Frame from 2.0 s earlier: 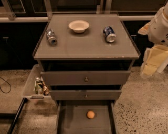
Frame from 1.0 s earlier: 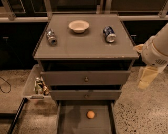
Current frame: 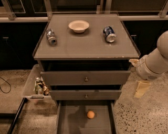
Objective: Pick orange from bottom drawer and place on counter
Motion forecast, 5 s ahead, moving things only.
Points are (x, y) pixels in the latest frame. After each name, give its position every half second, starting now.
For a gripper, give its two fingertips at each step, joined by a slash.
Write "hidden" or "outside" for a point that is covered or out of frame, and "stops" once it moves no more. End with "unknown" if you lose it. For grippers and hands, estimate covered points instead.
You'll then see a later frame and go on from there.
robot gripper: (129, 61)/(135, 97) (123, 71)/(129, 105) (117, 80)/(122, 112) (113, 86)/(117, 117) (111, 89)/(114, 119) (108, 94)/(111, 123) (106, 98)/(109, 126) (103, 101)/(105, 128) (101, 103)/(103, 129) (100, 104)/(102, 129) (98, 106)/(99, 130)

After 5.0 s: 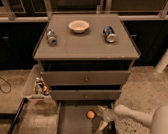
robot gripper: (98, 106)/(99, 130) (95, 107)/(96, 130) (93, 107)/(94, 129) (92, 106)/(93, 128) (92, 105)/(92, 127) (91, 107)/(91, 125) (90, 110)/(89, 120) (89, 111)/(89, 120) (90, 111)/(89, 120) (90, 110)/(89, 119) (91, 107)/(90, 117)

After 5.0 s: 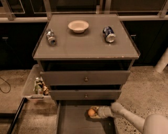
orange: (92, 113) (92, 113) (92, 112) (92, 111) (92, 106) (93, 99) (99, 88) (102, 82) (102, 79) (101, 78) (100, 77)
robot gripper: (91, 107)/(90, 117) (91, 107)/(90, 117) (91, 107)/(90, 117) (90, 105)/(90, 116) (90, 101)/(90, 112) (91, 93)/(91, 105) (95, 82)/(97, 95) (99, 75)/(100, 89) (100, 72)/(100, 86) (98, 71)/(98, 85) (97, 71)/(98, 84)

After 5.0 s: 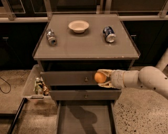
orange: (100, 77) (104, 73) (108, 63) (108, 47) (107, 45) (107, 36) (105, 29) (104, 31) (101, 33) (98, 35) (95, 37)
robot gripper: (97, 71)/(98, 84) (101, 66)/(102, 81) (104, 54)/(106, 72) (102, 38)/(106, 57) (101, 36)/(106, 56) (103, 28)/(105, 45) (102, 21)/(103, 37) (100, 23)/(101, 37) (97, 26)/(99, 39) (94, 28)/(97, 40) (90, 31)/(94, 42)

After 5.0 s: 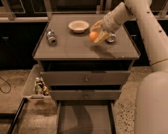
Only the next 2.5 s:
orange: (95, 37) (99, 37) (101, 38) (102, 39) (102, 40) (103, 41)
robot gripper: (90, 31)/(94, 42) (94, 31)/(98, 43) (96, 32)/(100, 43) (97, 33)/(101, 44) (98, 34)/(102, 45) (98, 35)/(102, 46)

